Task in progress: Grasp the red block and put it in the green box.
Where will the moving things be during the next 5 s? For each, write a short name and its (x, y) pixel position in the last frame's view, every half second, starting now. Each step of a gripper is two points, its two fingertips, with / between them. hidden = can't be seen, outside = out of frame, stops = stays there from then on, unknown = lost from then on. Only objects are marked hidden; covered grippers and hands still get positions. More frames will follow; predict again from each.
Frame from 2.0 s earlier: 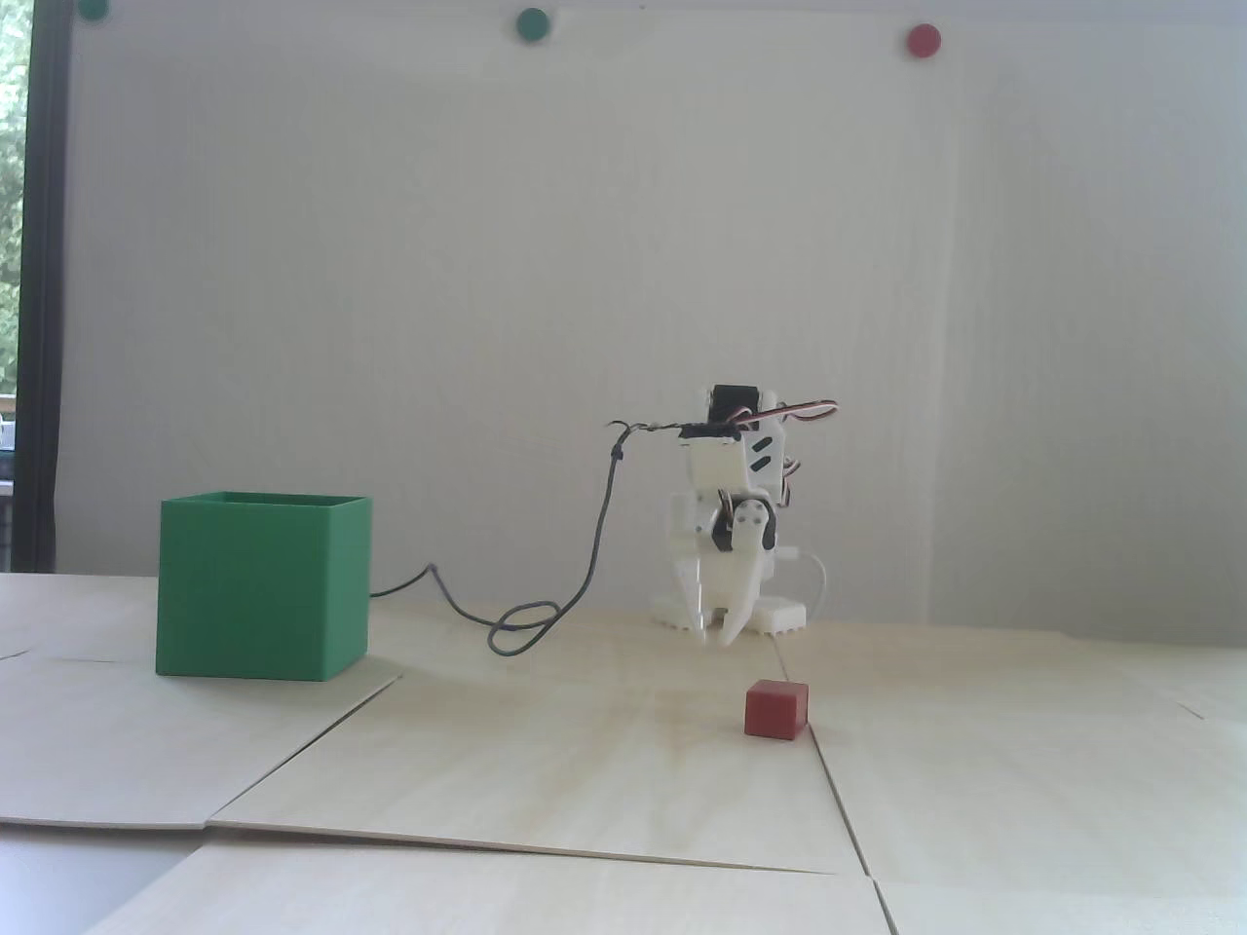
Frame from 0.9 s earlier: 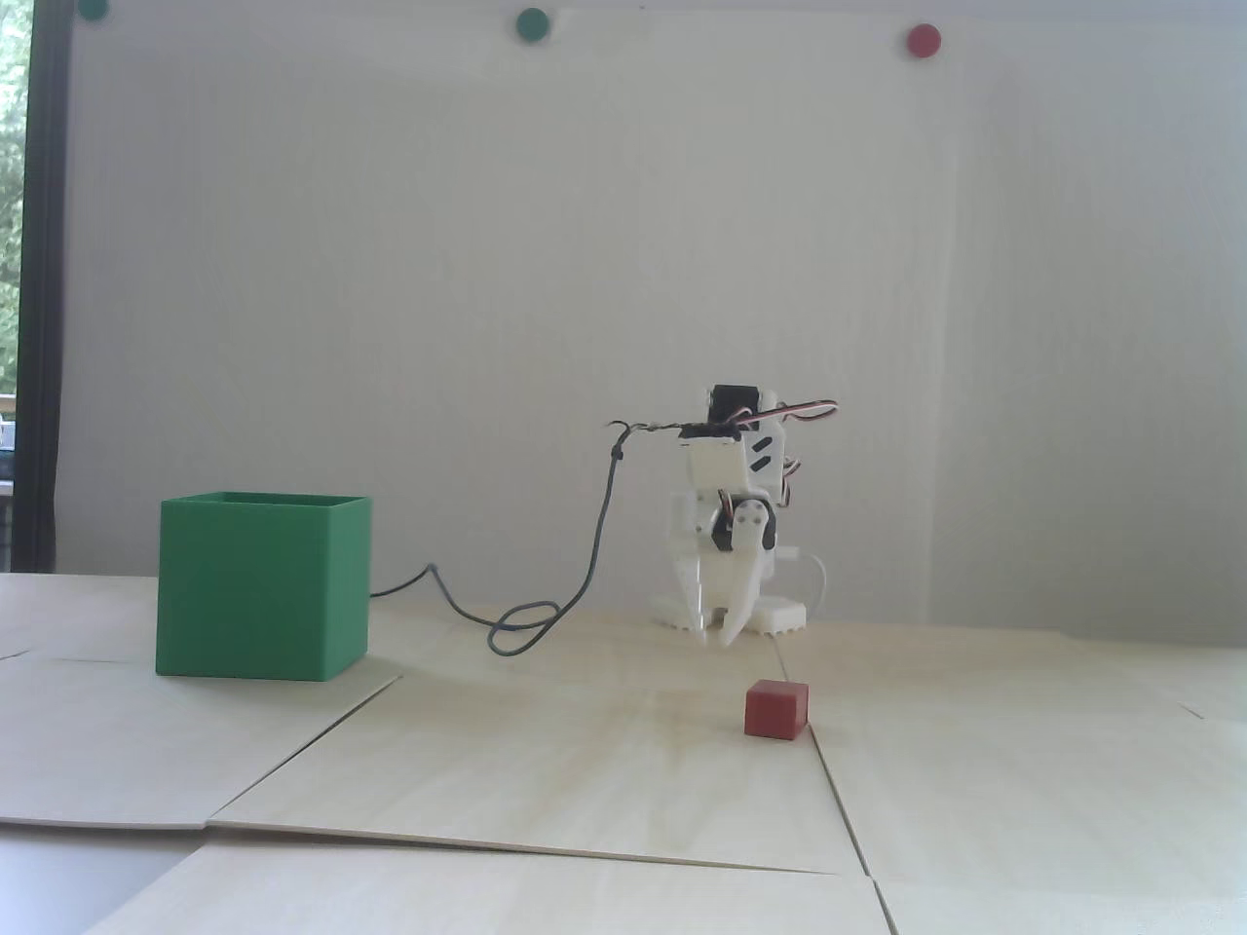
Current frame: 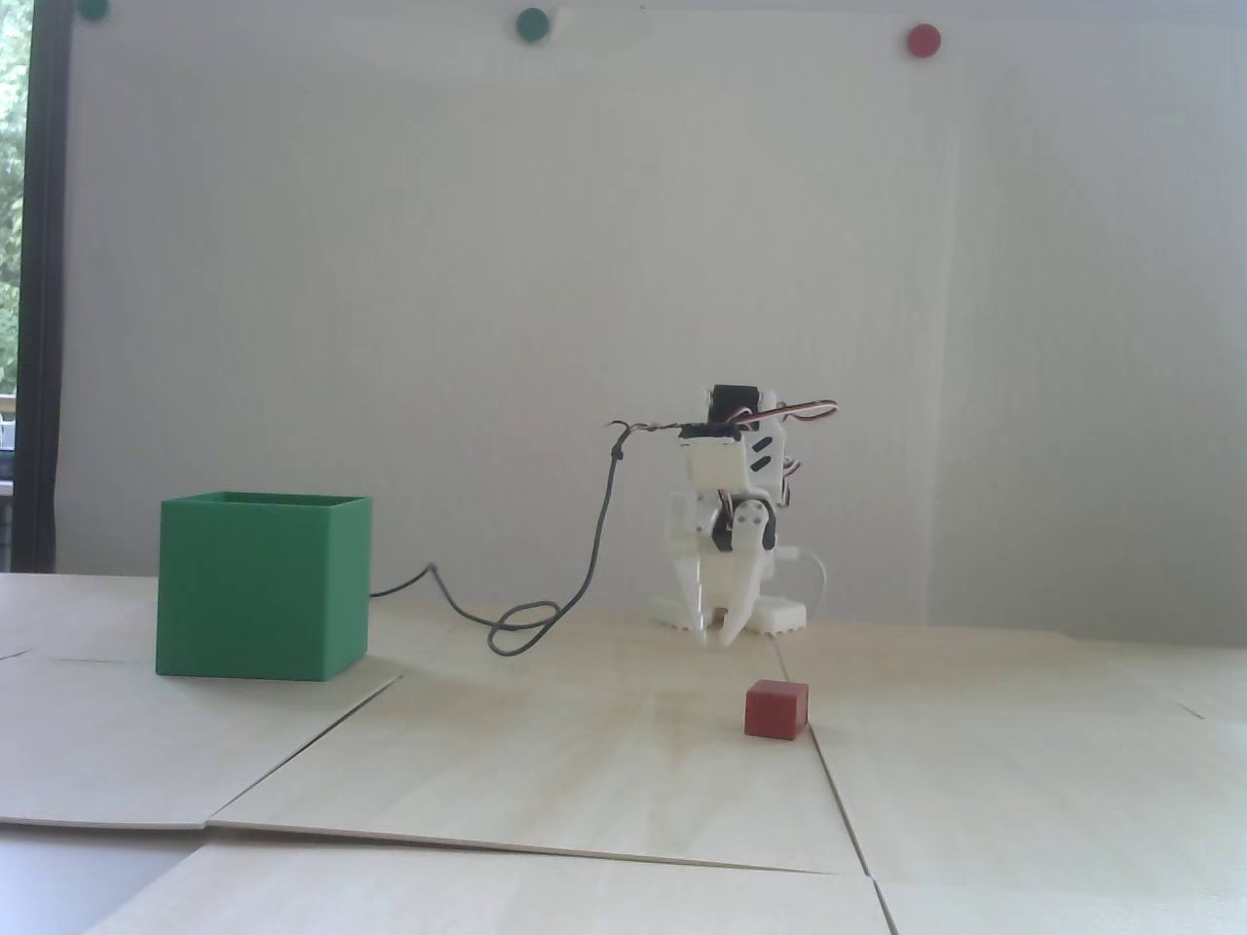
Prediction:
gripper: (712, 633)/(713, 633) (712, 633)/(713, 633) (712, 633)/(713, 633) (712, 633)/(713, 633) (718, 625)/(719, 625) (688, 555)/(713, 553) (683, 628)/(711, 627) (802, 627)/(832, 627) (802, 641)/(835, 640) (757, 667)/(789, 668) (758, 632)/(790, 632)

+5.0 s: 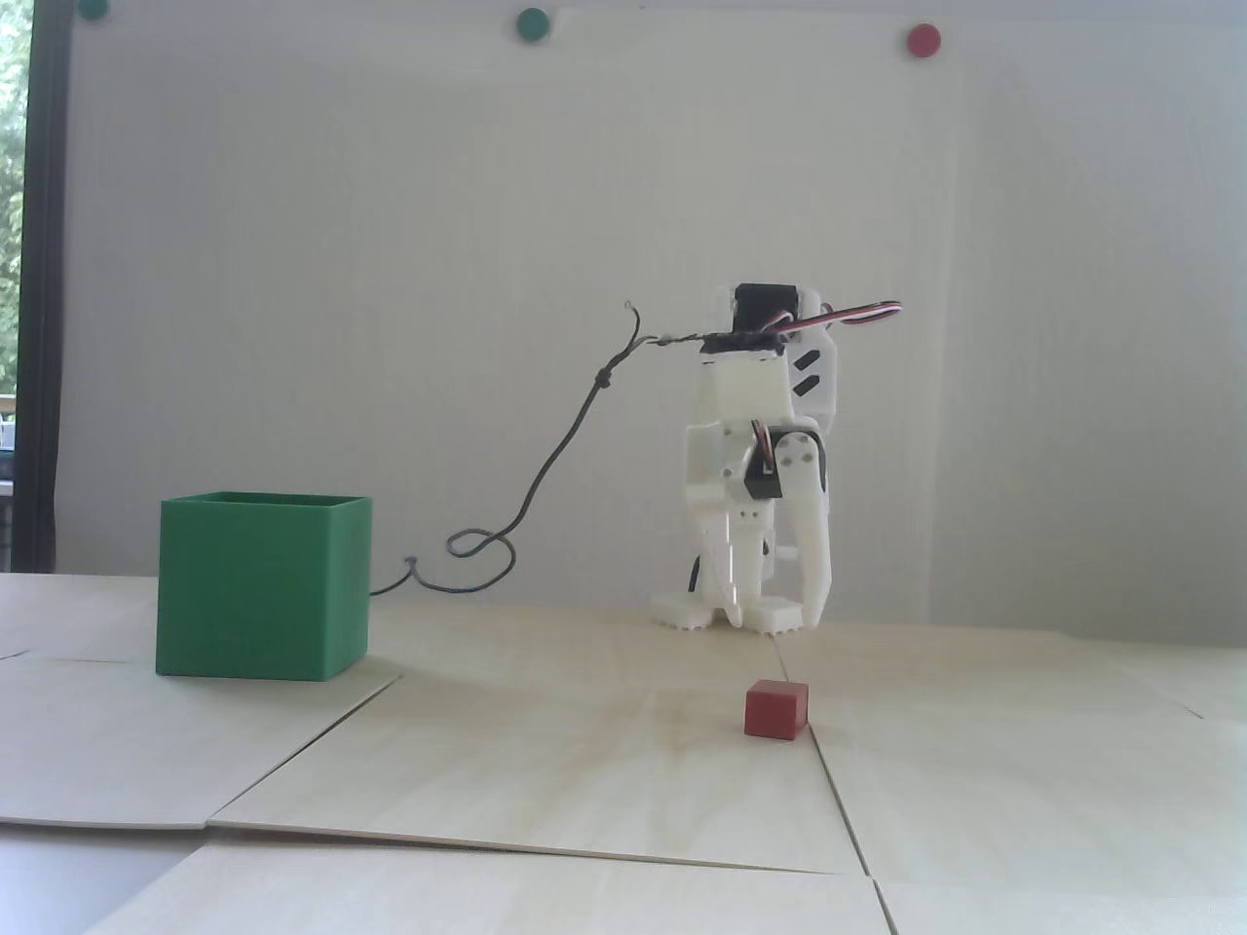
red block: (776, 709) (776, 709) (776, 709) (776, 709) (769, 709) (728, 702) (627, 625) (374, 339) (240, 331) (255, 421) (288, 384)
gripper: (758, 632)/(790, 632) (757, 653)/(790, 653) (759, 637)/(799, 636) (753, 685)/(812, 687) (743, 727)/(801, 730) (740, 725)/(759, 726) (661, 659)/(679, 659) (414, 376)/(425, 372) (261, 357)/(266, 353) (277, 438)/(281, 435) (313, 399)/(318, 396)

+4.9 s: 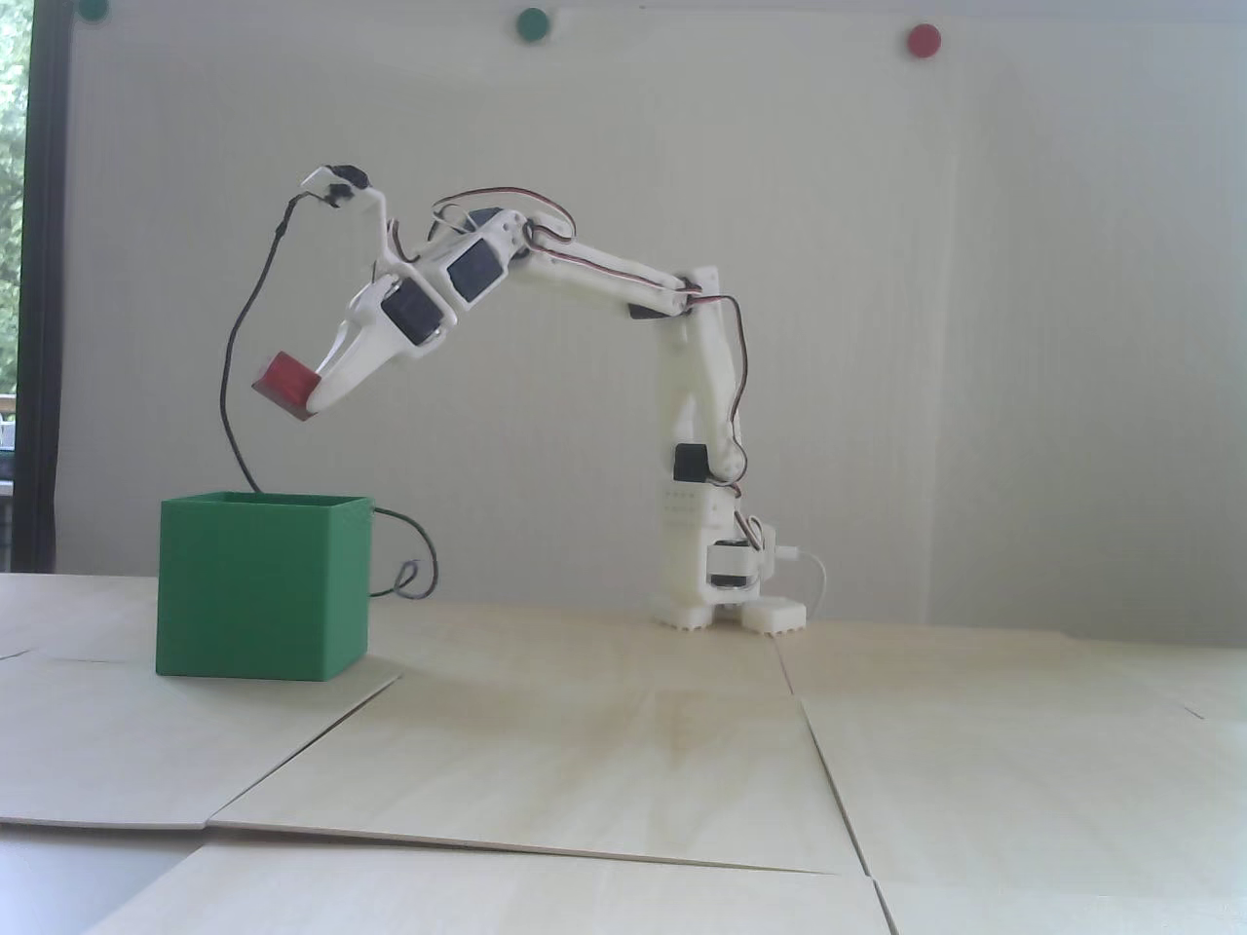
gripper: (308, 407)/(313, 404) (313, 396)/(322, 391) (322, 395)/(326, 393) (526, 419)/(527, 419) (691, 585)/(691, 585) (723, 636)/(723, 636) (739, 650)/(739, 650) stops

